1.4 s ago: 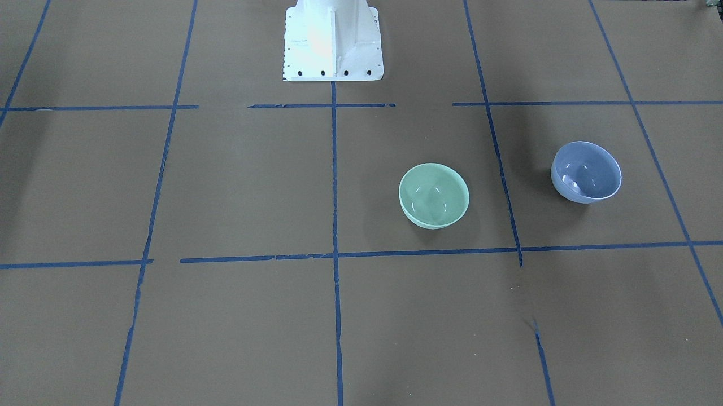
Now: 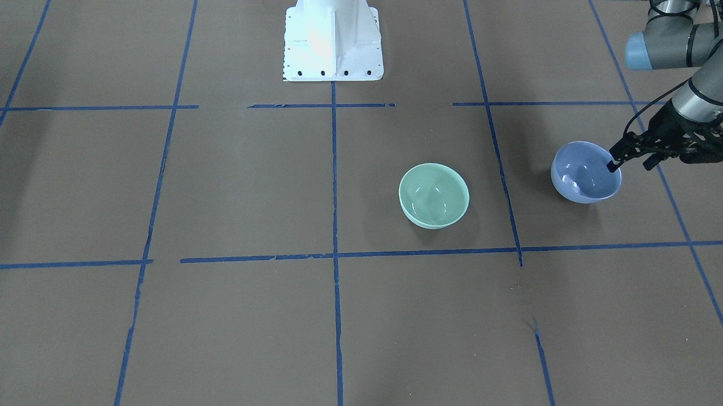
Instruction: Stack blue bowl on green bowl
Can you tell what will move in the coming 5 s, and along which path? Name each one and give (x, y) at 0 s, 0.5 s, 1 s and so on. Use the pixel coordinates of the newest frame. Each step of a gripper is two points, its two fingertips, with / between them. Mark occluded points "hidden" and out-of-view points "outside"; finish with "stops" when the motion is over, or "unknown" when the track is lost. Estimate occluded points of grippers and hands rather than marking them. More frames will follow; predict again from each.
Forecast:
blue bowl: (586, 173) (586, 173) (585, 171) (597, 160) (640, 142) (651, 124) (543, 125) (503, 139) (469, 154) (444, 168) (441, 178)
robot's left gripper: (643, 168)/(609, 169) (627, 168)/(593, 168) (610, 170)/(596, 170) (613, 160)/(611, 160) (667, 144)/(665, 144) (693, 125)/(690, 124) (579, 127)/(577, 127) (502, 150)/(500, 150) (479, 166)/(477, 166) (472, 166)/(470, 166) (466, 170)/(464, 170)

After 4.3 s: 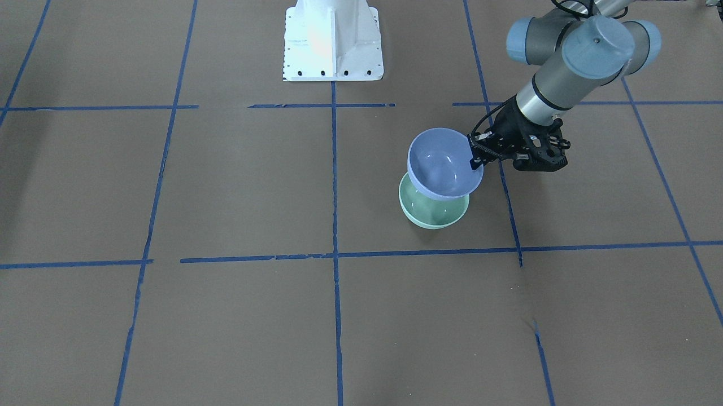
blue bowl: (445, 165) (442, 175) (439, 185) (437, 191) stops
robot's left gripper: (474, 166)/(472, 166) (467, 169)/(466, 169) (465, 174)/(463, 174) (478, 178)/(456, 176) (498, 177)/(461, 172) (584, 182)/(538, 173) (717, 182)/(661, 171) outside outside outside outside

